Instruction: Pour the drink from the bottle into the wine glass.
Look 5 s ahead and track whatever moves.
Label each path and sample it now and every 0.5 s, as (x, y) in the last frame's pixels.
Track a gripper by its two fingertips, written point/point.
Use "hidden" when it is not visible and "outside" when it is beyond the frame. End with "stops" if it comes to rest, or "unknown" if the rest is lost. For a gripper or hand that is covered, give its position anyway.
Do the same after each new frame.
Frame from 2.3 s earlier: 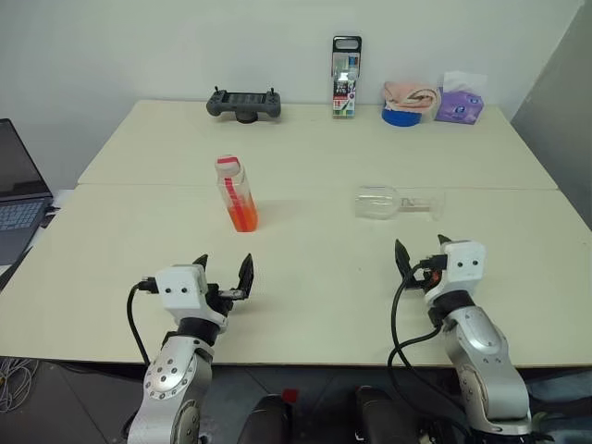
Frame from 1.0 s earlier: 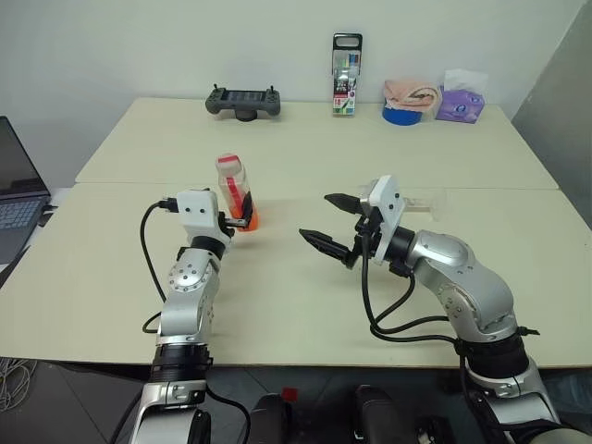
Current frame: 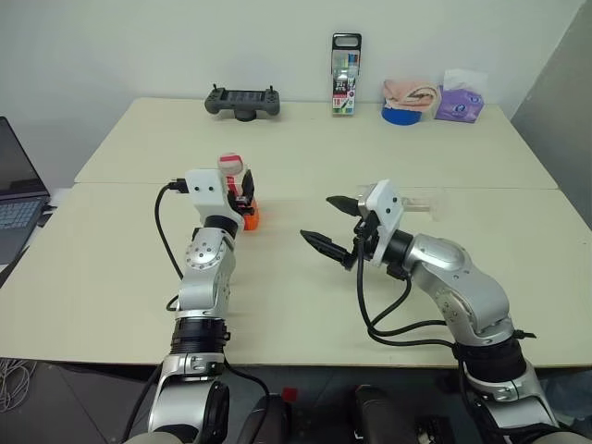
clear bottle of orange drink: (237, 194) (265, 198) (302, 212) (316, 222) (317, 225) (319, 228) (333, 248) (336, 239) (341, 236) (343, 236) (349, 245)
clear bottle cap with red stripe: (229, 164) (260, 169) (300, 183) (314, 192) (317, 195) (319, 198) (335, 218) (339, 208) (345, 207) (346, 207) (354, 215)
left gripper: (217, 170)/(249, 169) (250, 174)/(280, 180) (289, 187)/(317, 203) (302, 196)/(330, 216) (305, 199)/(333, 219) (308, 203)/(336, 221) (326, 220)/(353, 243) (329, 210)/(355, 236) (334, 208)/(360, 235) (336, 209)/(362, 235) (342, 216)/(369, 245)
right gripper: (300, 231)/(326, 199) (304, 199)/(335, 172) (299, 194)/(332, 169) (299, 203)/(328, 180) (303, 205)/(326, 183) (307, 206)/(325, 186) (331, 241)/(332, 202) (323, 235)/(340, 192) (325, 218)/(362, 188) (330, 212)/(362, 193) (343, 227)/(356, 202)

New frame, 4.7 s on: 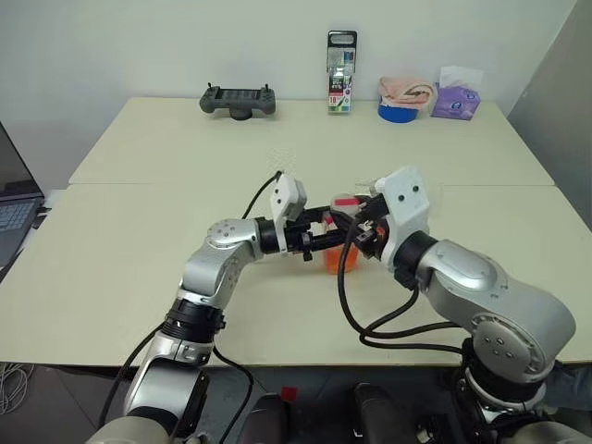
clear bottle of orange drink: (343, 235) (352, 253) (351, 248) (355, 239) (358, 230) (358, 228) (359, 228) (363, 233) (360, 232) stops
clear bottle cap with red stripe: (345, 205) (361, 221) (359, 217) (363, 208) (366, 200) (366, 200) (366, 200) (369, 205) (367, 203) stops
left gripper: (335, 207)/(362, 233) (347, 222)/(374, 253) (346, 218)/(371, 248) (349, 210)/(374, 238) (352, 202)/(377, 228) (352, 202)/(377, 229) (352, 202)/(377, 230) (356, 206)/(381, 234) (354, 204)/(379, 231) stops
right gripper: (329, 211)/(356, 195) (352, 238)/(356, 207) (350, 231)/(362, 199) (347, 213)/(375, 186) (343, 194)/(388, 173) (343, 198)/(382, 177) (344, 208)/(373, 185) (350, 218)/(369, 187) (347, 209)/(375, 175) (344, 200)/(380, 163) (341, 191)/(384, 165)

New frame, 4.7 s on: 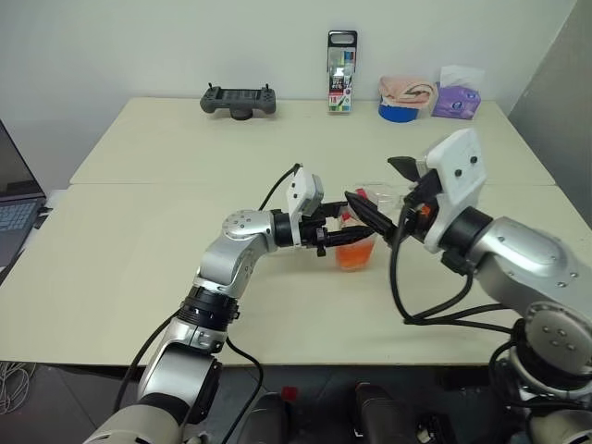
clear bottle cap with red stripe: (364, 201) (367, 201) (368, 201) (366, 201) (363, 201) (361, 201) (360, 202) (359, 204) (358, 204) (357, 197) (404, 209)
right gripper: (344, 191)/(387, 160) (339, 190)/(383, 169) (337, 190)/(382, 173) (341, 197)/(387, 177) (338, 207)/(383, 186) (323, 200)/(369, 180) (330, 193)/(374, 178) (337, 191)/(376, 180) (340, 198)/(370, 189) (338, 194)/(363, 182) (383, 204)/(407, 194)

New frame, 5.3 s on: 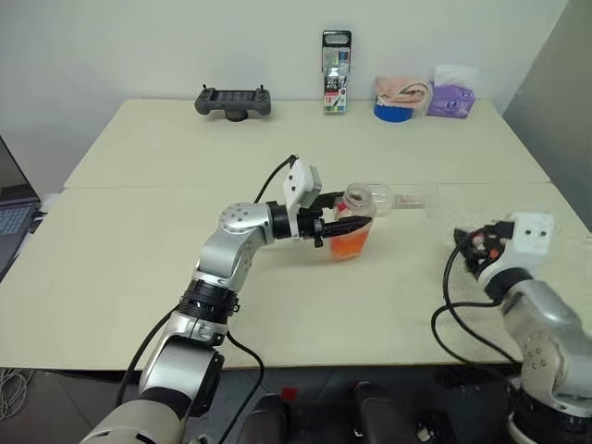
clear bottle of orange drink: (352, 223) (321, 207) (258, 183) (207, 179) (205, 180) (205, 180) (205, 180) (205, 180) (205, 180) (204, 181) (200, 184)
clear bottle cap with red stripe: (475, 244) (395, 283) (394, 286) (398, 288) (398, 288) (398, 288) (398, 288) (398, 288) (398, 288) hidden hidden
clear wine glass: (396, 203) (396, 203) (396, 203) (396, 203) (396, 203) (396, 203) (386, 190) (362, 159) (337, 128) (322, 138) (314, 174)
left gripper: (347, 192)/(372, 218) (312, 178)/(339, 199) (242, 158)/(272, 168) (185, 159)/(216, 157) (184, 182)/(223, 185) (210, 215)/(243, 225) (238, 243)/(269, 260) (241, 238)/(271, 254) (245, 233)/(274, 249) (233, 243)/(263, 256) (229, 246)/(260, 257)
right gripper: (456, 231)/(481, 228) (384, 240)/(424, 222) (311, 230)/(342, 192) (248, 220)/(278, 183) (272, 216)/(300, 183) (327, 215)/(354, 181) (375, 207)/(399, 174) (356, 183)/(377, 159) (338, 158)/(356, 145) (315, 168)/(334, 160) (304, 210)/(324, 198)

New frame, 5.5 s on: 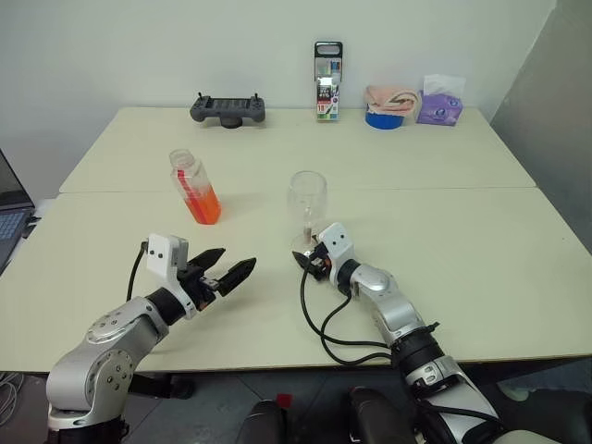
clear bottle of orange drink: (196, 187) (199, 185) (202, 183) (203, 181) (200, 182) (202, 182) (221, 172) (279, 135) (286, 137) (291, 140) (284, 135)
left gripper: (226, 249)/(256, 258) (207, 229)/(241, 236) (185, 203)/(222, 209) (171, 170)/(212, 177) (180, 162)/(220, 163) (184, 161)/(222, 161) (205, 152)/(238, 153) (272, 118)/(304, 133) (293, 142)/(310, 127) (307, 166)/(315, 128) (302, 166)/(313, 127)
right gripper: (292, 252)/(314, 236) (323, 229)/(343, 199) (363, 199)/(376, 153) (383, 185)/(393, 132) (378, 192)/(390, 142) (375, 200)/(386, 153) (371, 219)/(389, 171) (391, 244)/(422, 204) (390, 248)/(421, 207) stops

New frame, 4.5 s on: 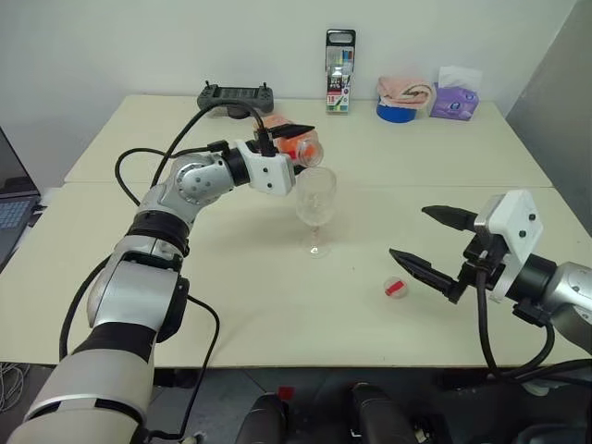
clear bottle of orange drink: (291, 140) (284, 135) (284, 131) (277, 128) (277, 127) (272, 128) (248, 135) (224, 143) (197, 173) (182, 190) (179, 192)
left gripper: (307, 166)/(315, 128) (302, 166)/(313, 127) (303, 161)/(315, 123) (297, 159)/(309, 120) (297, 159)/(309, 120) (290, 157)/(303, 121) (253, 144)/(274, 123) (216, 132)/(244, 125) (178, 148)/(210, 148) (157, 167)/(193, 168) (150, 177)/(191, 179)
right gripper: (388, 250)/(421, 209) (387, 248)/(418, 208) (391, 241)/(425, 205) (388, 241)/(419, 207) (379, 242)/(410, 207) (369, 238)/(398, 199) (353, 220)/(380, 178) (337, 202)/(361, 156) (308, 195)/(329, 146) (294, 205)/(311, 153) (293, 209)/(308, 155)

